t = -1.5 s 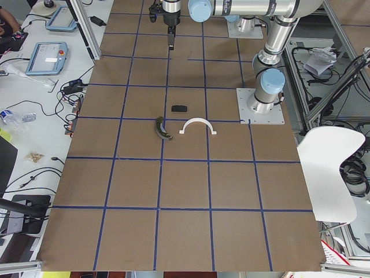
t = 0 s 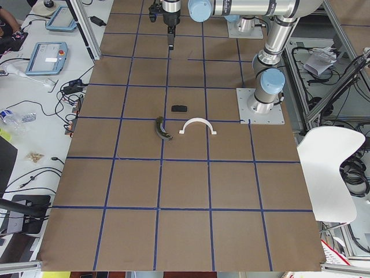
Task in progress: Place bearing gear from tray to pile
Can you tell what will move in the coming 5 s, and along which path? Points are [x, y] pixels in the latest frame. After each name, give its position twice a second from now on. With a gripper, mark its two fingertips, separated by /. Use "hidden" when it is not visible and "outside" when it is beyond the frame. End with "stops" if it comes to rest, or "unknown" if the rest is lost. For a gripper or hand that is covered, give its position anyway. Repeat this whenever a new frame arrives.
small black bearing gear: hidden hidden hidden hidden hidden hidden hidden hidden [173, 52] [173, 57] [173, 60]
robot's right gripper: outside outside outside outside outside [163, 11]/[163, 9] [167, 26]/[167, 25] [171, 41]/[171, 39] [173, 52]/[174, 50] [174, 58]/[174, 56] [172, 58]/[174, 51]

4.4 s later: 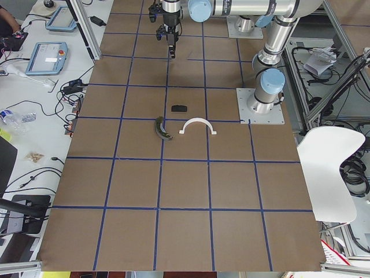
robot's left gripper: [171, 51]/[173, 38] [172, 51]/[173, 38] [173, 51]/[174, 39] [173, 47]/[175, 36] [172, 52]/[174, 42] [171, 59]/[172, 49] [172, 63]/[174, 53] [173, 67]/[175, 57] [173, 67]/[174, 58] [173, 65]/[174, 60] [173, 64]/[173, 62]
robot's right gripper: [174, 57]/[174, 56] [173, 59]/[175, 52] [168, 47]/[169, 39] [165, 24]/[166, 16] [167, 6]/outside outside outside stops

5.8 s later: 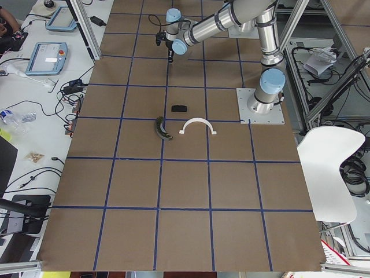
small black bearing gear: [171, 61] [161, 61] [161, 75] [162, 91] [163, 107] [169, 112] [175, 116] [179, 118] stops
robot's left gripper: [169, 61]/[169, 58] [162, 61]/[162, 59] [158, 74]/[158, 71] [160, 95]/[160, 92] [164, 110]/[165, 106] [175, 121]/[176, 118] [178, 121]/[179, 117] [179, 120]/[180, 117] [178, 123]/[179, 114] [170, 114]/[172, 101] [162, 92]/[162, 79]
robot's right gripper: outside outside outside outside outside outside outside outside outside outside [168, 1]/outside

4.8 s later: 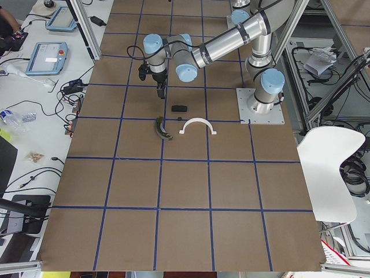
robot's left gripper: [164, 100]/[165, 87] [159, 80]/[160, 68] [161, 57]/[163, 45] [171, 51]/[172, 39] [173, 50]/[174, 38] [173, 49]/[174, 37] [173, 50]/[174, 38] [173, 50]/[174, 38] [173, 50]/[174, 38] [172, 47]/[173, 36] [174, 51]/[175, 41]
robot's right gripper: outside [166, 9]/[166, 6] [166, 23]/[167, 20] [169, 34]/[170, 31] [173, 47]/[174, 45] [176, 56]/[176, 53] [176, 57]/[177, 54] [175, 56]/[176, 49] [169, 42]/[170, 33] [170, 18]/[170, 10] [173, 3]/outside

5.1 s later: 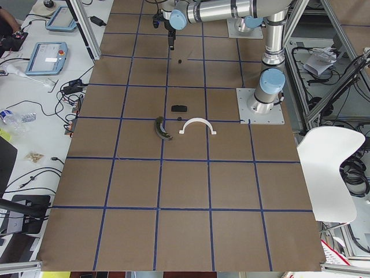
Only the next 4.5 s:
small black bearing gear: [180, 61] [180, 61] [180, 61] [180, 61] [180, 61] [179, 60] [175, 57] [170, 57] [166, 63] [164, 67]
robot's left gripper: [174, 52]/[176, 42] [178, 61]/[179, 51] [179, 64]/[180, 55] [180, 64]/[181, 55] [180, 62]/[181, 59] [180, 61]/[180, 59] [176, 58]/[176, 56] [171, 54]/[171, 51] [167, 60]/[167, 57] [166, 75]/[166, 71]
robot's right gripper: [173, 2]/outside outside outside stops

